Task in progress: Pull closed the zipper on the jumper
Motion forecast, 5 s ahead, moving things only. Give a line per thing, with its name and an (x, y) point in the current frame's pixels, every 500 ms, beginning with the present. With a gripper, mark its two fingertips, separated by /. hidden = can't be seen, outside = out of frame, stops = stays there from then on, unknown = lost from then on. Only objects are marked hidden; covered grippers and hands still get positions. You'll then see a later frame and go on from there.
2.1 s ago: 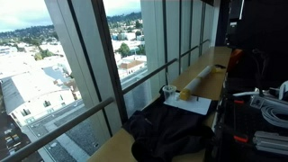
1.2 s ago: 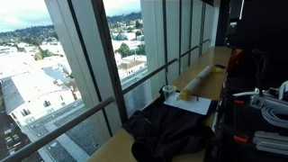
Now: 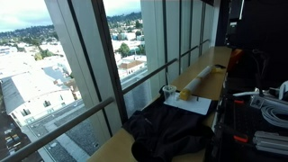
gripper: (233, 32)/(232, 34) (233, 32)/(232, 34) (230, 38)/(228, 41) (216, 54)/(213, 59) (202, 66)/(200, 71) (192, 76)/(189, 81) (189, 85)/(185, 90) (186, 91)/(182, 97) (183, 95)/(179, 102) (182, 101)/(179, 108) (181, 103)/(177, 109)

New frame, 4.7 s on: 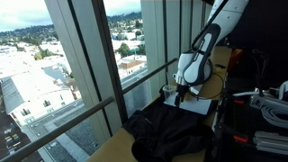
jumper zipper pull: (176, 108) (176, 108) (176, 108) (176, 108) (176, 108) (172, 113) (166, 120) (162, 129) (157, 140) (151, 152) (148, 159)
gripper: (181, 102)/(177, 109) (181, 103)/(177, 110) (179, 106)/(177, 109) (177, 107)/(177, 108) (177, 109)/(177, 109) (173, 114)/(173, 114) (167, 120)/(167, 120) (163, 128)/(163, 129) (158, 136)/(157, 137) (152, 146)/(151, 147) (147, 154)/(147, 156)

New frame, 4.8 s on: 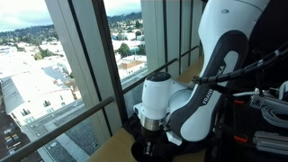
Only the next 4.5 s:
jumper zipper pull: (148, 159) hidden hidden (152, 153) stops
gripper: (148, 151)/(148, 153) (147, 155)/(146, 158) (150, 153)/outside (165, 134)/(164, 152) (183, 113)/(183, 125) (192, 100)/(192, 108) (193, 82)/(192, 89) (188, 72)/(188, 78) (190, 72)/(191, 79) (191, 72)/(191, 79)

